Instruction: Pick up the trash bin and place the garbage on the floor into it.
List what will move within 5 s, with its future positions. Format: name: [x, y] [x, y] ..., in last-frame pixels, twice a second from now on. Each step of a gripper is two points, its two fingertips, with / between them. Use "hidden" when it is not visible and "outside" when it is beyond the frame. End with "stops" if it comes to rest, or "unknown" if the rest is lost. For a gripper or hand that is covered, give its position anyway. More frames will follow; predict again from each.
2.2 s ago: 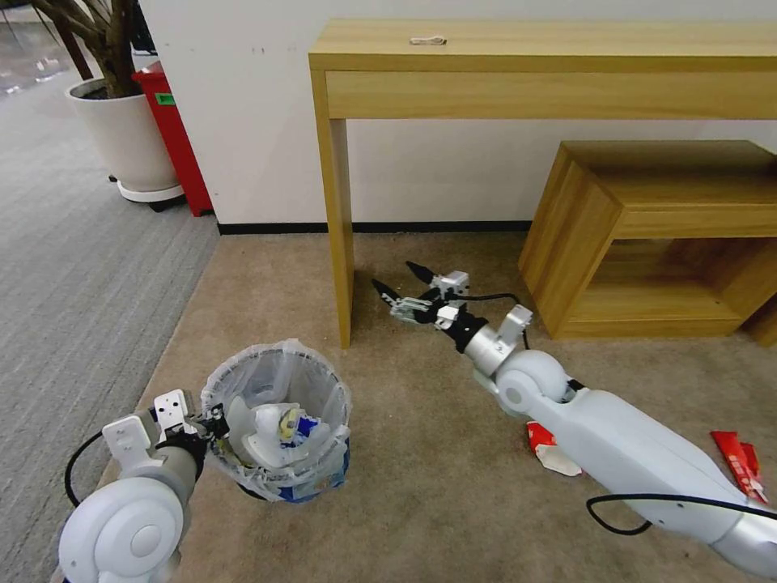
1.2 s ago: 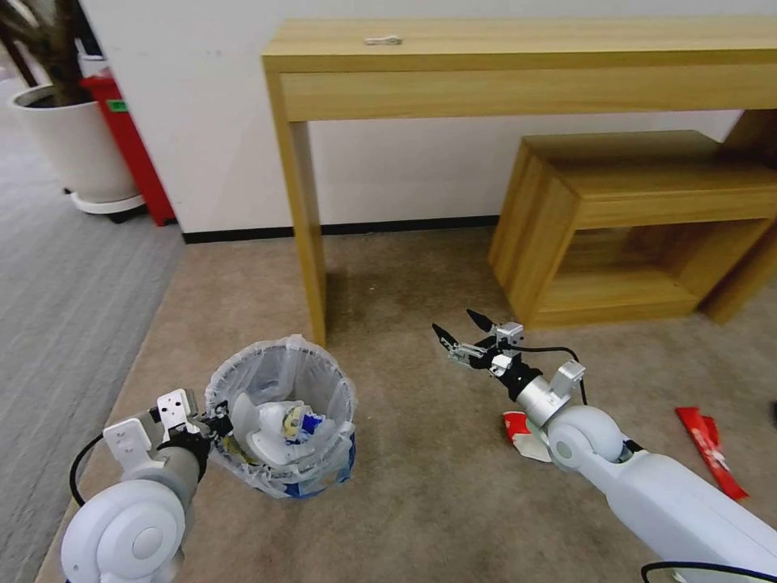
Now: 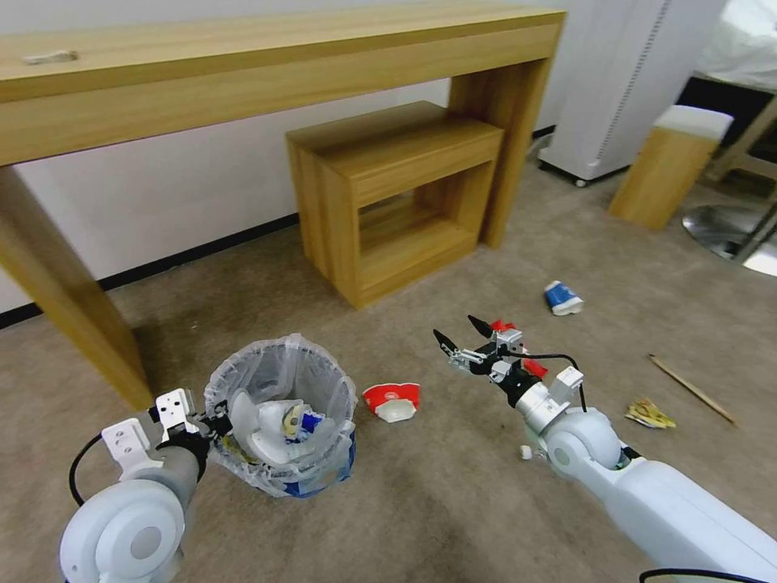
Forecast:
trash bin with plastic liner: [282, 415] [263, 410] [244, 404] [230, 400] [225, 401] [226, 402] [227, 401] [228, 400] [230, 404] [234, 408] [237, 412]
crushed red paper cup: [392, 401] [390, 401] [388, 401] [387, 401] [387, 401] [387, 409] [386, 427] [387, 439] stops
clear plastic bottle with green label: [559, 453] [557, 452] [555, 451] [554, 451] [554, 451] [556, 460] [563, 482] [568, 497] stops
robot's left gripper: [224, 404]/[225, 404] [221, 402]/[222, 402] [199, 398]/[200, 398] [167, 395]/[168, 395] [165, 396]/[165, 396] [166, 395]/[166, 395] [166, 394]/[167, 394] [166, 394]/[167, 394] [171, 398]/[172, 397] [178, 401]/[178, 401] [181, 406]/[181, 406]
robot's right gripper: [470, 318]/[436, 332] [474, 321]/[438, 334] [475, 321]/[438, 333] [485, 319]/[447, 330] [492, 323]/[455, 334] [490, 323]/[456, 333] [488, 322]/[456, 332] [487, 323]/[455, 334] [467, 332]/[434, 361] [442, 374]/[423, 422] [423, 384]/[410, 435]

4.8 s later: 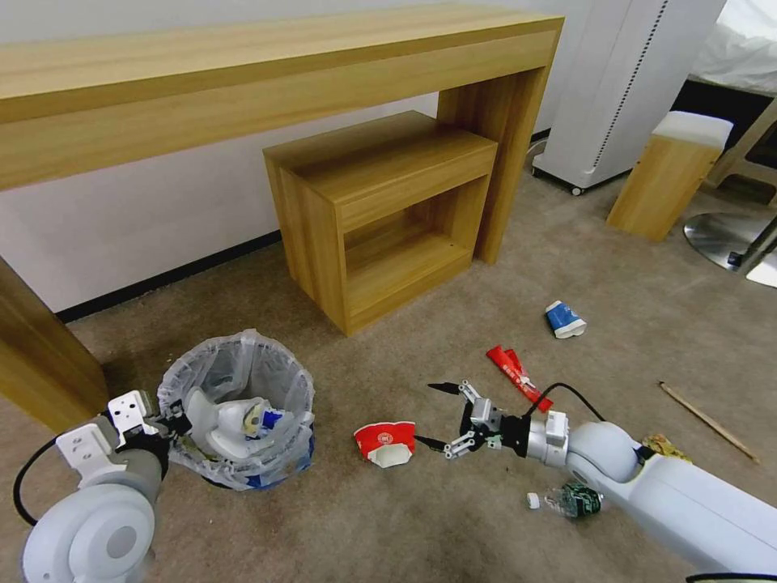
robot's right gripper: [430, 386]/[416, 437] [413, 388]/[399, 438] [405, 410]/[393, 458] [415, 422]/[405, 470] [419, 431]/[409, 477] [429, 430]/[419, 473] [430, 424]/[420, 465] [424, 414]/[412, 453] [414, 418]/[403, 456] [404, 420]/[393, 457] [393, 427]/[383, 461]

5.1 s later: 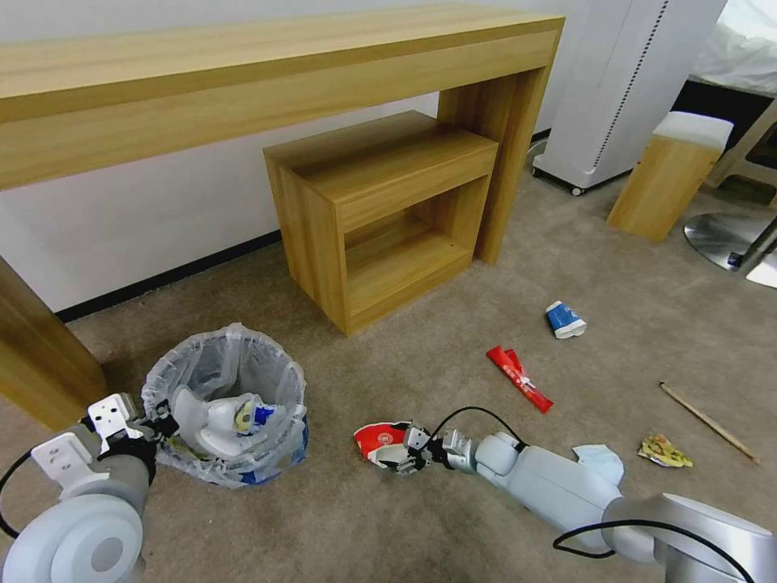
trash bin with plastic liner: [225, 406] [226, 404] [229, 405] [234, 408] [240, 412] [251, 414] [258, 415] [260, 414] stops
crushed red paper cup: [386, 442] [387, 443] [391, 443] [394, 431] [378, 394] [337, 346] [284, 340] [261, 364] [260, 389] [260, 402] [264, 399]
robot's left gripper: [165, 404]/[166, 403] [166, 403]/[167, 403] [168, 403]/[169, 403] [174, 406]/[175, 405] [184, 408]/[185, 407] [194, 408]/[195, 408] [202, 408]/[203, 408] stops
robot's right gripper: [392, 429]/[382, 463] [391, 440]/[386, 456] [392, 446]/[392, 447] [397, 433]/[397, 433] [376, 392]/[376, 392] [346, 338]/[346, 338] [296, 335]/[296, 336] [259, 383]/[259, 383] [265, 409]/[265, 409] [268, 403]/[268, 404] [269, 400]/[269, 400]

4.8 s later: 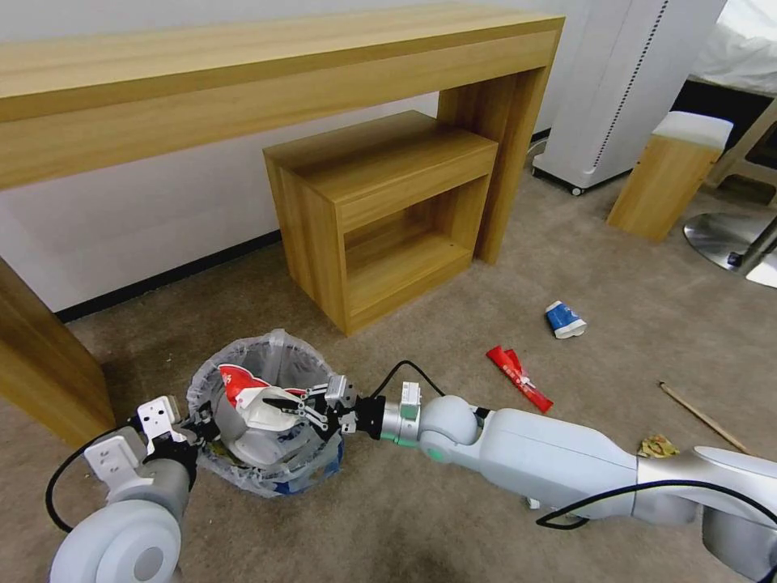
crushed red paper cup: [261, 398] [268, 401] [270, 412] [246, 415] [230, 404] [248, 384] [260, 382] [265, 404] [275, 413] [276, 425] [276, 429]
robot's right gripper: [267, 400]/[267, 400] [275, 398]/[269, 412] [282, 384]/[265, 427] [271, 352]/[245, 407] [251, 309]/[215, 362] [285, 304]/[251, 350] [290, 318]/[260, 361] [291, 347]/[263, 389] [296, 364]/[269, 406] [295, 378]/[270, 425] [295, 413]/[280, 469]

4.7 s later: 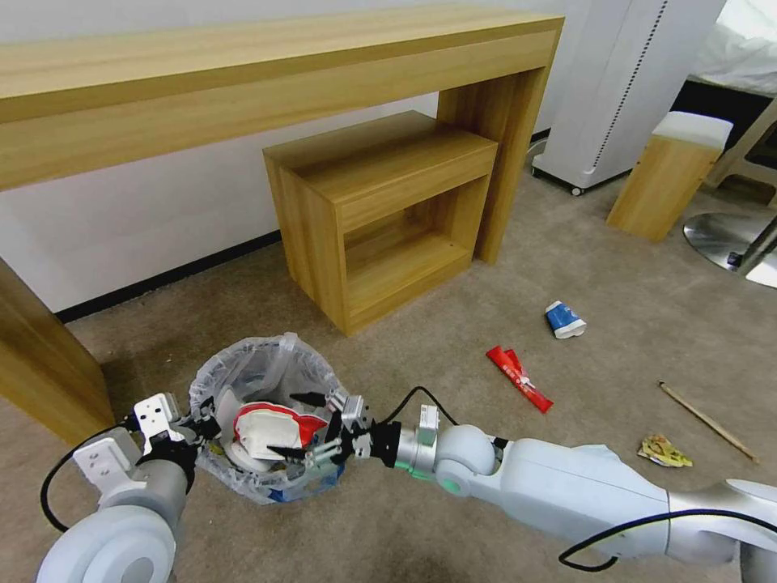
robot's right gripper: [294, 400]/[273, 452] [295, 410]/[282, 464] [317, 325]/[292, 366] [336, 276]/[304, 307] [376, 261]/[338, 282] [504, 292]/[462, 303] [569, 331]/[521, 340] [571, 347]/[530, 376] [565, 376]/[544, 423] [579, 406]/[573, 461] [591, 435]/[599, 495]

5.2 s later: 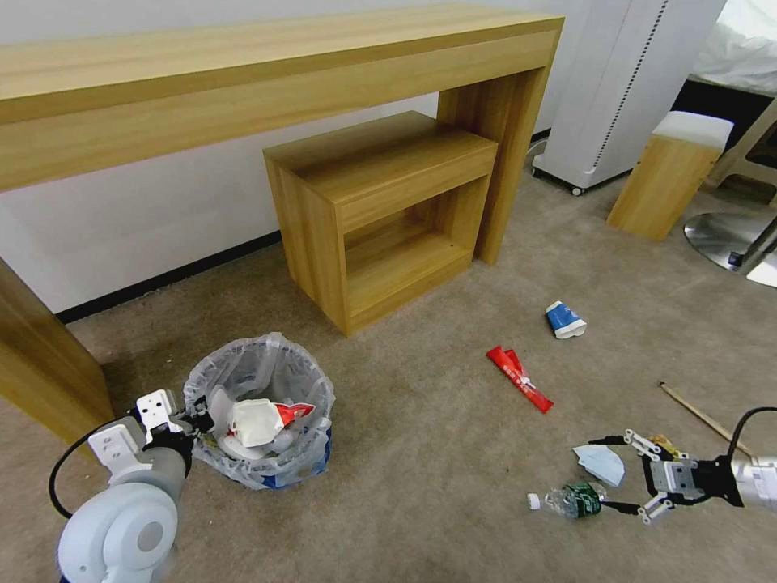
trash bin with plastic liner: [260, 412] [263, 412] [266, 411] [269, 410] [271, 409] stops
crushed red paper cup: [266, 420] [270, 421] [273, 421] [276, 420] [279, 419] stops
robot's left gripper: [203, 400]/[203, 399] [207, 400]/[207, 400] [210, 395]/[211, 395] [212, 395]/[212, 394] [215, 396]/[215, 396] stops
robot's right gripper: [592, 443]/[602, 503] [597, 464]/[605, 522] [596, 478]/[602, 535] [605, 491]/[607, 544] [625, 492]/[625, 543] [632, 487]/[629, 536] [627, 477]/[623, 522] [595, 469]/[590, 512] [577, 476]/[573, 517] [566, 479]/[562, 518] [552, 485]/[549, 519]

